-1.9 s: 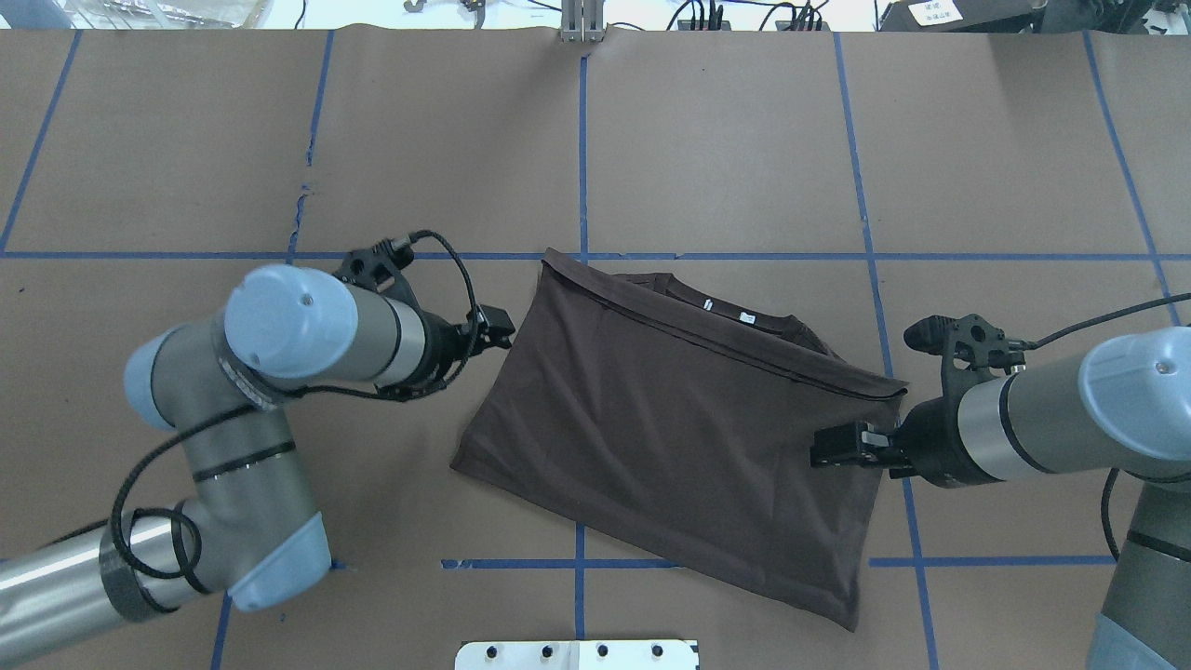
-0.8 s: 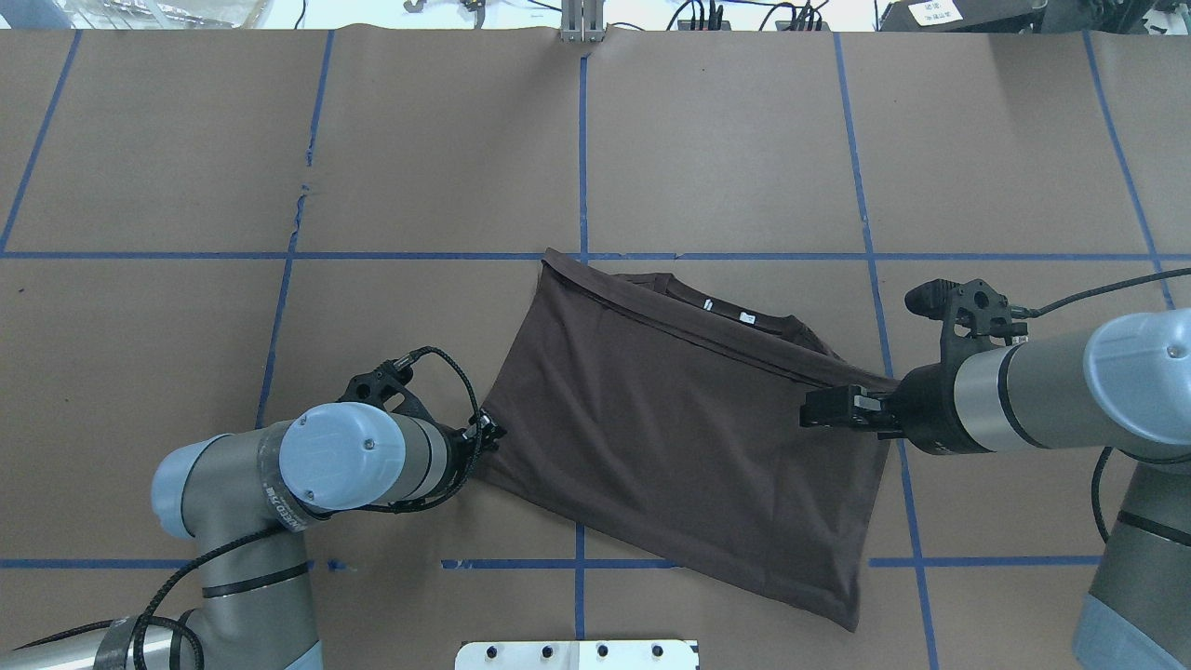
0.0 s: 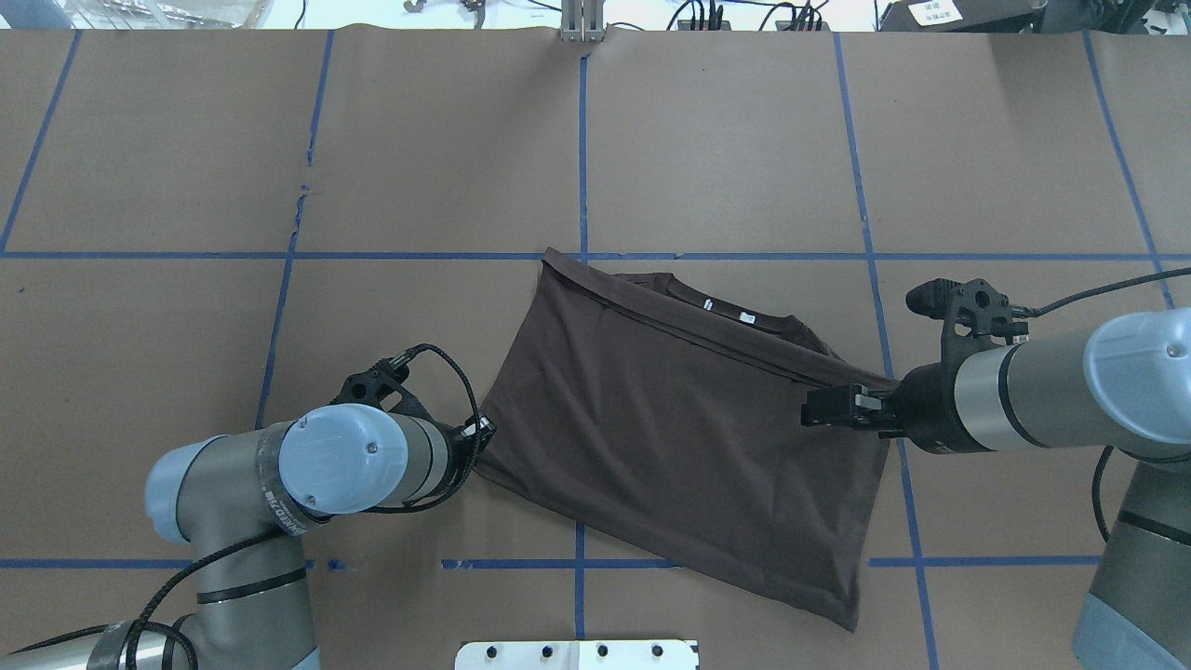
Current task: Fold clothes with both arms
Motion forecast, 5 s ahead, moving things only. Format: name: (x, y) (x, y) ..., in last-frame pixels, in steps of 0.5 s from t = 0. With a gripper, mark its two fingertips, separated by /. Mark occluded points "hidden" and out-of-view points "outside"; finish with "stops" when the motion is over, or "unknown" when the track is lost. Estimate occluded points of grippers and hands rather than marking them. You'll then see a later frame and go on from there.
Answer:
dark brown T-shirt: (681, 432) (663, 425) (622, 387) (595, 350) (589, 331) stops
robot's left gripper: (469, 458)/(470, 457) (447, 415)/(448, 414) (421, 287)/(422, 286) (467, 181)/(469, 180) (486, 158)/(490, 157) (445, 142)/(495, 130) (398, 161)/(465, 146) (372, 184)/(442, 168) stops
robot's right gripper: (805, 416)/(876, 427) (806, 416)/(877, 427) (807, 412)/(878, 424) (808, 408)/(879, 420) (804, 404)/(874, 416) (782, 396)/(852, 409) (716, 392)/(788, 403) (668, 442)/(741, 447) (672, 471)/(745, 475) (686, 478)/(758, 482) (698, 482)/(770, 486)

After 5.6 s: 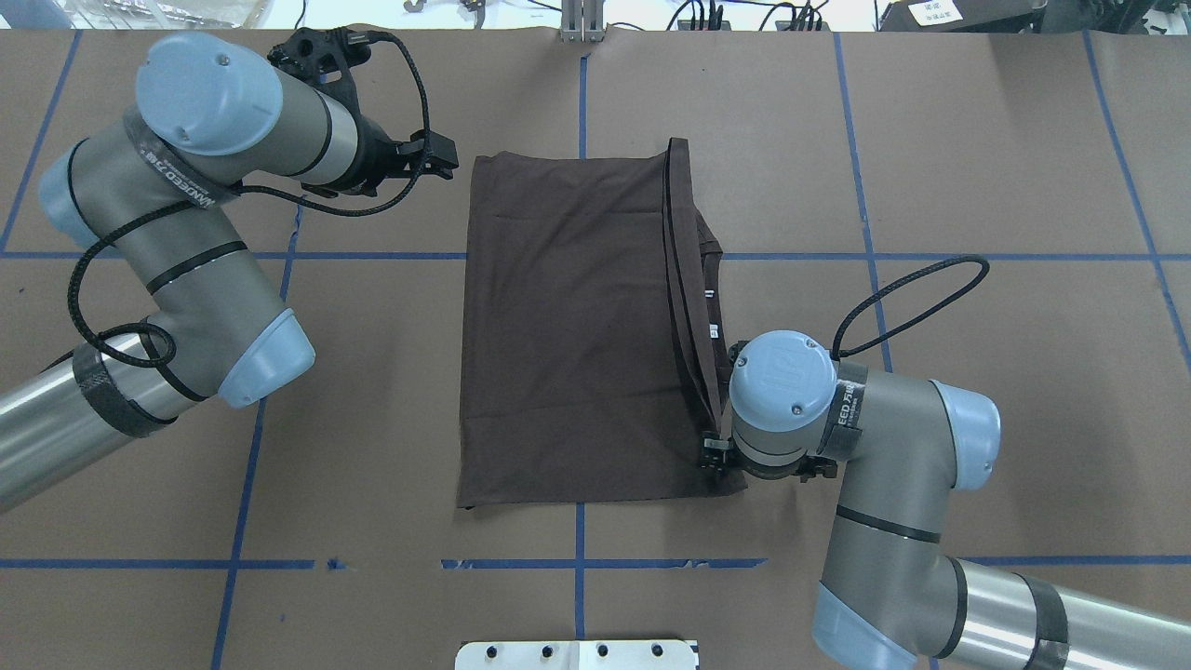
robot's left gripper: (377, 187)/(446, 171) (377, 186)/(447, 170) (378, 189)/(448, 173) (386, 198)/(456, 181) (408, 277)/(473, 253) (442, 442)/(501, 405) (445, 508)/(501, 464) (451, 516)/(502, 474) (458, 527)/(504, 489) (464, 523)/(499, 494) (482, 507)/(483, 506)
robot's right gripper: (726, 468)/(799, 474) (732, 442)/(806, 448) (707, 376)/(783, 380) (685, 339)/(757, 343) (672, 341)/(744, 349) (654, 357)/(730, 373) stops

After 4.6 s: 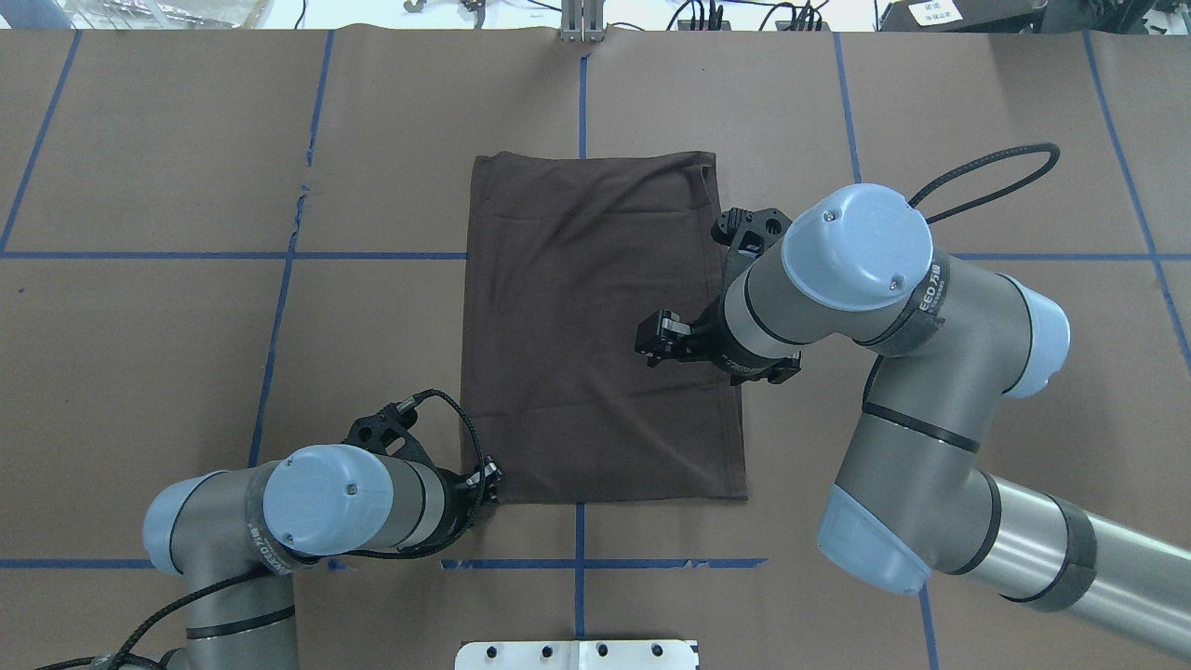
dark brown T-shirt: (601, 329) (601, 329) (598, 333) (596, 339) (595, 341) (595, 341) (595, 341) (596, 342) (599, 346) (600, 349) (595, 365)
robot's left gripper: (467, 520)/(496, 496) (482, 506)/(484, 505) (481, 509)/(482, 508) (482, 514)/(483, 513) (484, 515)/(485, 515) (488, 517)/(489, 516) stops
robot's right gripper: (654, 360)/(730, 376) (655, 360)/(731, 377) (657, 373)/(731, 394) (639, 432)/(709, 464) (655, 474)/(721, 509) (683, 477)/(746, 514) (690, 483)/(753, 520) (694, 486)/(745, 516) (702, 496)/(718, 506) (697, 490)/(698, 490) (690, 490)/(691, 490)

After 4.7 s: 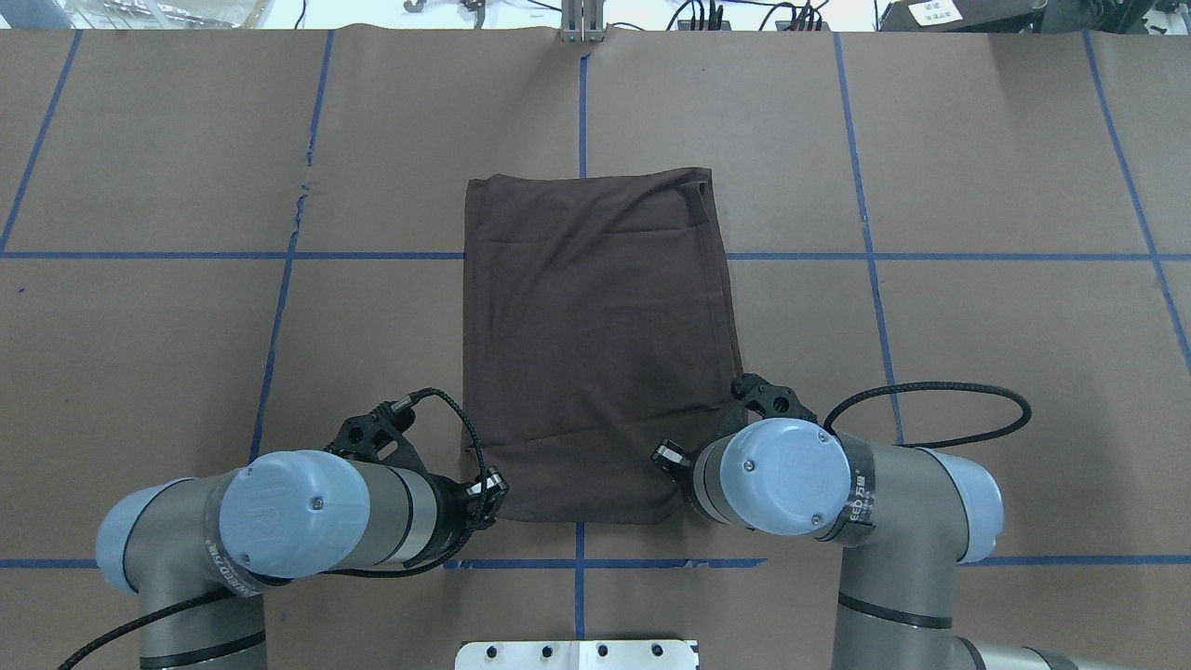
dark brown T-shirt: (599, 350) (591, 378) (583, 383) (580, 368) (584, 337) (584, 320) (583, 305) stops
robot's left gripper: (488, 517)/(489, 516) (483, 551)/(485, 550) (479, 586)/(481, 585) (476, 442)/(477, 442) (472, 313)/(473, 312) (471, 230)/(474, 228) (423, 175)/(472, 147) (322, 149)/(383, 130) (76, 68)/(148, 88) outside outside
robot's right gripper: (691, 486)/(692, 487) (693, 508)/(694, 509) (689, 524)/(691, 525) (686, 385)/(687, 386) (671, 287)/(672, 288) (646, 216)/(650, 220) (646, 159)/(680, 191) (764, 125)/(821, 158) (991, 160)/(1064, 164) outside outside

